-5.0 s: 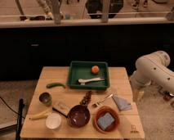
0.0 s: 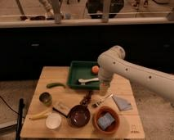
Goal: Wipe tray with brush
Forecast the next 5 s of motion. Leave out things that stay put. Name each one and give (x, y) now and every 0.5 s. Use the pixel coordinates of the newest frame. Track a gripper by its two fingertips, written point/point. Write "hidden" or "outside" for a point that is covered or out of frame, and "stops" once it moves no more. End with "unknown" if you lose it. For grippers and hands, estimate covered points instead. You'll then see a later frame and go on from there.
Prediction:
robot's right gripper: (102, 96)/(100, 78) (100, 95)/(99, 79) (97, 89)/(97, 80) (95, 83)/(95, 81) (94, 82)/(94, 79) (96, 85)/(94, 72) (100, 85)/(94, 69) (100, 81)/(92, 67) (100, 78)/(91, 65) (100, 79)/(91, 66) (100, 82)/(90, 70)

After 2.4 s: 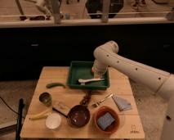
robot's right gripper: (96, 84)/(94, 73) (100, 85)/(94, 70) (100, 82)/(93, 68) (100, 78)/(91, 65) (101, 79)/(91, 66) (100, 81)/(90, 69) (99, 84)/(89, 73) (98, 87)/(89, 76) (98, 89)/(90, 79) (96, 85)/(92, 80) (94, 83)/(94, 83)

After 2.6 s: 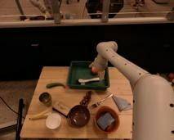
white dish brush: (91, 81) (91, 80) (92, 80) (92, 80) (93, 79) (93, 79) (94, 79) (95, 78) (95, 78) stops
green plastic tray: (89, 75) (89, 75) (89, 75) (90, 75) (90, 75) (91, 75) (91, 75) (91, 75) stops
orange fruit: (95, 70) (96, 70) (96, 70) (96, 70) (97, 70) (97, 70) (98, 70) (98, 70) stops
robot's right gripper: (100, 82)/(90, 70) (98, 85)/(88, 73) (98, 88)/(89, 76) (97, 88)/(90, 80) (95, 84)/(92, 81) (95, 83)/(94, 83) (96, 82)/(96, 82) (97, 82)/(96, 81) (98, 81)/(98, 80) (100, 80)/(99, 79) (100, 80)/(100, 79)

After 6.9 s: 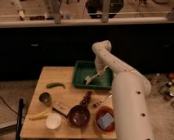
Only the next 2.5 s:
white dish brush: (95, 76) (96, 75) (97, 73) (97, 73) (95, 72) (95, 73)
robot's right gripper: (100, 77)/(99, 77) (101, 75)/(101, 74) (103, 74)/(102, 73) (103, 74)/(103, 73) (100, 73)/(100, 73) (97, 75)/(97, 75)

